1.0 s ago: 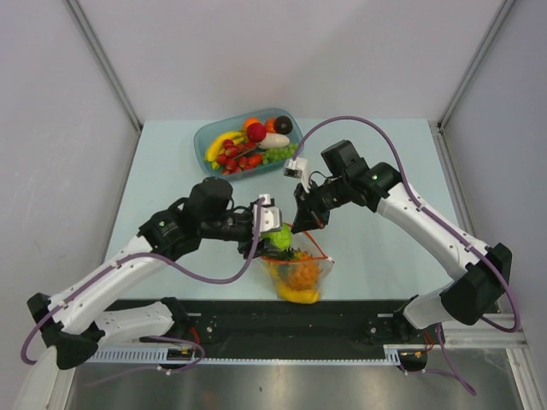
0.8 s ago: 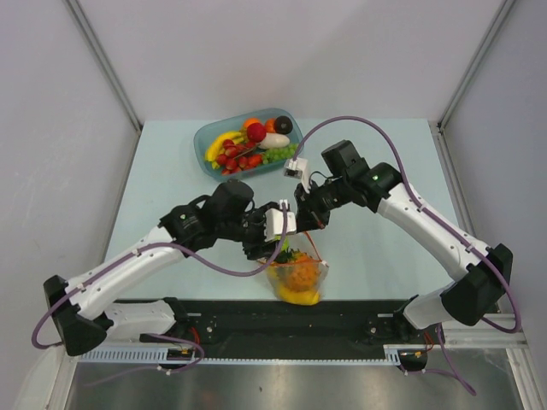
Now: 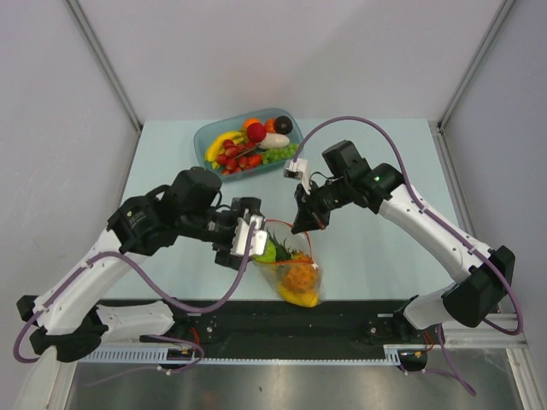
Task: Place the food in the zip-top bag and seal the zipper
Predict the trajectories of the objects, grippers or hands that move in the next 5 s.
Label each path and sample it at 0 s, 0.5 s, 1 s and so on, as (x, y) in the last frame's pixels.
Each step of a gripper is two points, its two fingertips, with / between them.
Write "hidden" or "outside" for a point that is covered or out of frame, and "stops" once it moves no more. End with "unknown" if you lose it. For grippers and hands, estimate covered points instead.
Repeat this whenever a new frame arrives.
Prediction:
clear zip-top bag with red zipper: (291, 264) (290, 264) (281, 250) (274, 238) (271, 239) (268, 240) (268, 241) (267, 242) (269, 243) (272, 243) (277, 243)
round green toy fruit: (265, 251) hidden hidden hidden hidden hidden hidden (244, 248) (245, 246) (245, 245) (249, 241)
orange toy pineapple: (295, 270) (294, 270) (290, 253) (285, 235) (283, 232) (282, 234) (282, 234) (281, 236) (282, 237) (284, 239) (289, 240)
yellow toy mango: (298, 296) (301, 290) (299, 268) (295, 253) (294, 253) (293, 254) (294, 254) (295, 254) (296, 254) (298, 255) (301, 256)
left gripper: (264, 231)/(256, 262) (274, 243)/(266, 263) (279, 240)/(277, 250) (277, 233)/(275, 244) (274, 232)/(273, 243) (274, 231)/(272, 243) (273, 228)/(270, 244) (277, 228)/(274, 238) (290, 227)/(288, 233) (302, 225)/(301, 230) (296, 223)/(296, 227)
right gripper: (291, 231)/(295, 233) (290, 233)/(293, 235) (288, 230)/(297, 233) (307, 218)/(312, 235) (324, 210)/(317, 244) (308, 219)/(305, 240) (304, 225)/(303, 231) (302, 227)/(302, 230) (304, 226)/(304, 230) (306, 225)/(306, 229) (307, 223)/(307, 227)

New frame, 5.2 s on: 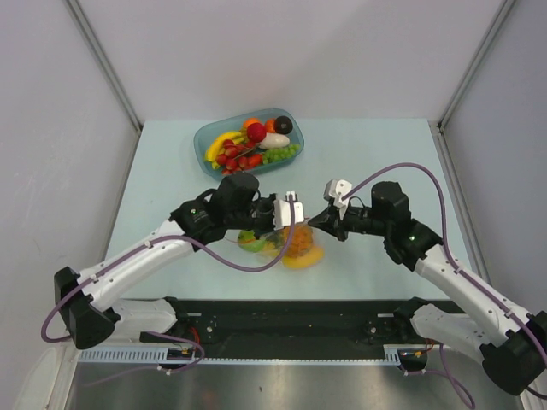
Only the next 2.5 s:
clear zip-top bag with red zipper: (282, 243) (292, 241) (303, 237) (305, 234) (294, 213) (295, 249)
round green toy fruit: (251, 239) (260, 233) (272, 228) (274, 224) (267, 212) (270, 266)
orange toy pineapple: (292, 239) (300, 236) (311, 232) (311, 231) (303, 206) (300, 248)
yellow toy mango: (303, 257) (311, 258) (318, 253) (318, 254) (307, 227) (309, 226)
left gripper: (292, 220)/(292, 225) (278, 217)/(278, 221) (268, 215)/(268, 218) (268, 209)/(268, 212) (260, 205)/(260, 210) (248, 229)/(248, 272)
right gripper: (308, 221)/(309, 225) (323, 213)/(324, 216) (341, 209)/(342, 213) (343, 205)/(344, 209) (331, 200)/(332, 204) (335, 230)/(333, 264)

